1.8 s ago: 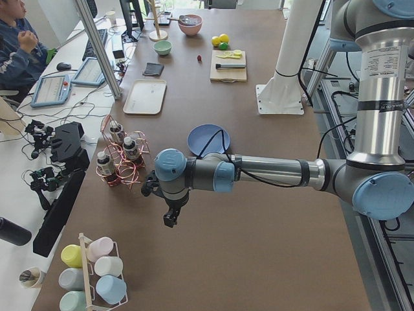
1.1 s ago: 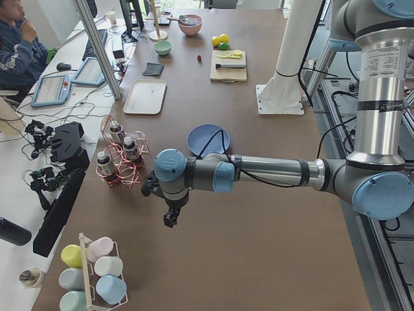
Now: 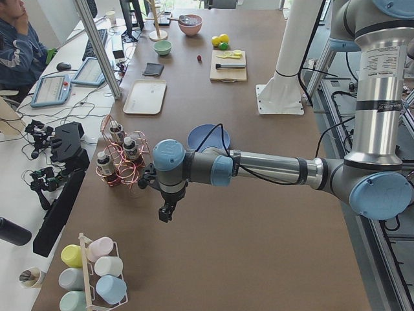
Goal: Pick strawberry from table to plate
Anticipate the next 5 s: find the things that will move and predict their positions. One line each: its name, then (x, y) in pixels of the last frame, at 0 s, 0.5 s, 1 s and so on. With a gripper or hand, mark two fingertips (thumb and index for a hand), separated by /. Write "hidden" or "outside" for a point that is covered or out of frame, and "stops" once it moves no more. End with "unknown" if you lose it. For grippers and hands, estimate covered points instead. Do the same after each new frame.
blue plate: (208, 141) (208, 141) (208, 141) (208, 141) (208, 141) (208, 141) (208, 141) (207, 136) (204, 127) (197, 111) (194, 100)
human hand on the left: (20, 14)/(24, 9) (19, 12)/(24, 7) (21, 16)/(24, 11) (23, 22)/(25, 15) (28, 27)/(33, 21) (33, 43)/(42, 41) (29, 79)/(33, 83) (36, 75)/(40, 78) (41, 71)/(45, 73) outside outside
robot's left gripper: (169, 219)/(181, 198) (161, 211)/(175, 192) (165, 196)/(177, 177) (177, 185)/(185, 167) (192, 172)/(198, 155) (202, 165)/(206, 149) (204, 161)/(206, 151) (202, 159)/(204, 154) (198, 141)/(198, 140) (188, 119)/(188, 119) (190, 110)/(190, 110)

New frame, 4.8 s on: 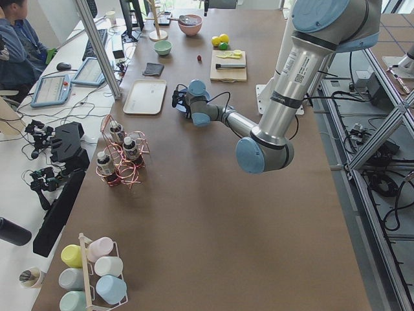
human hand on the left: outside outside outside outside outside outside outside outside (40, 47)/(44, 50) (43, 51)/(47, 53) (46, 55)/(50, 57)
robot's left gripper: (188, 113)/(188, 112) (193, 109)/(193, 109) (187, 122)/(190, 110) (174, 147)/(181, 132) (158, 177)/(170, 161) (160, 208)/(173, 189) (166, 215)/(178, 195) stops
robot's right gripper: (204, 18)/(204, 13) (204, 18)/(204, 13) (204, 18)/(204, 14) (204, 19)/(204, 15) (204, 20)/(204, 15) (203, 21)/(203, 17) (196, 37)/(198, 31) (191, 54)/(194, 49) (192, 58)/(195, 52) stops

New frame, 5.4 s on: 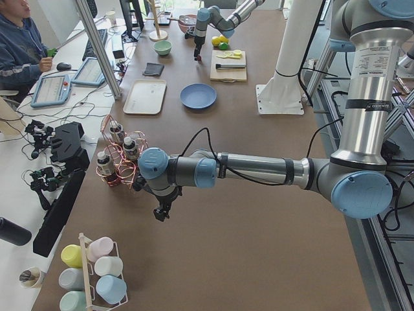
red strawberry: (199, 58) (199, 58) (199, 57) (197, 62) (195, 69) (197, 80) (199, 91) (200, 95) stops
human hand on the left: (48, 58)/(52, 59) (48, 57)/(52, 59) (48, 57)/(52, 59) (48, 57)/(52, 59) (48, 57)/(52, 59) (48, 57)/(52, 59) (48, 57)/(53, 60) (49, 57)/(53, 60) (36, 40)/(41, 41) (18, 17)/(22, 14) (14, 16)/(19, 13)
robot's right gripper: (194, 61)/(197, 55) (195, 61)/(197, 57) (197, 60)/(198, 58) (193, 60)/(195, 58) (192, 72)/(195, 71) (192, 90)/(195, 88) (197, 95)/(200, 93) (197, 96)/(201, 94) (194, 96)/(201, 91) (186, 86)/(194, 80) (179, 60)/(185, 53)

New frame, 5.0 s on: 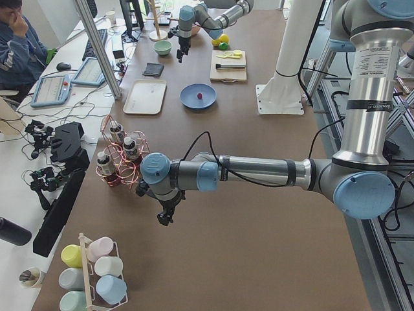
green-handled reacher stick: (76, 35) (76, 35) (76, 35) (76, 35) (76, 35) (76, 35) (76, 35) (75, 34) (65, 26) (54, 18) (50, 14)
human hand on the left: (14, 16)/(19, 13) (16, 18)/(20, 15) (23, 24)/(28, 22) (42, 39)/(47, 39) (55, 54)/(61, 55) (36, 61)/(44, 63) (27, 65)/(35, 68) (49, 56)/(53, 58) (45, 53)/(49, 54) (41, 49)/(46, 50) (37, 49)/(43, 49)
robot's left gripper: (171, 221)/(182, 200) (171, 222)/(183, 201) (173, 223)/(184, 203) (175, 225)/(185, 204) (174, 226)/(184, 204) (173, 233)/(183, 210) stops
robot's right gripper: (180, 63)/(185, 56) (183, 36)/(185, 28) (196, 14)/(195, 7) (204, 9)/(202, 3) (207, 10)/(206, 4) stops

